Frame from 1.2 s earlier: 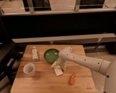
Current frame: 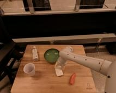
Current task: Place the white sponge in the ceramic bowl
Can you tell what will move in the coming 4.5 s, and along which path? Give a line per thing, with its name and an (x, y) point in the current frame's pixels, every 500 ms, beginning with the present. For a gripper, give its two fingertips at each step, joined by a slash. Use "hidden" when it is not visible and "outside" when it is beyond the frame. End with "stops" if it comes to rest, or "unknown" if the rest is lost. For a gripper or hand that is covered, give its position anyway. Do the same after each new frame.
white rectangular sponge: (59, 71) (60, 68) (61, 64) (60, 60) (58, 58) (56, 56) (56, 55) (55, 54) (54, 53) (54, 53)
robot's right gripper: (60, 69)/(59, 68) (60, 68)/(59, 67) (63, 61)/(62, 61) (62, 58)/(61, 58) (61, 56)/(60, 55) (59, 54)/(58, 53) (57, 52)/(56, 52) (56, 52)/(55, 51) (57, 52)/(54, 50) (60, 53)/(51, 49)

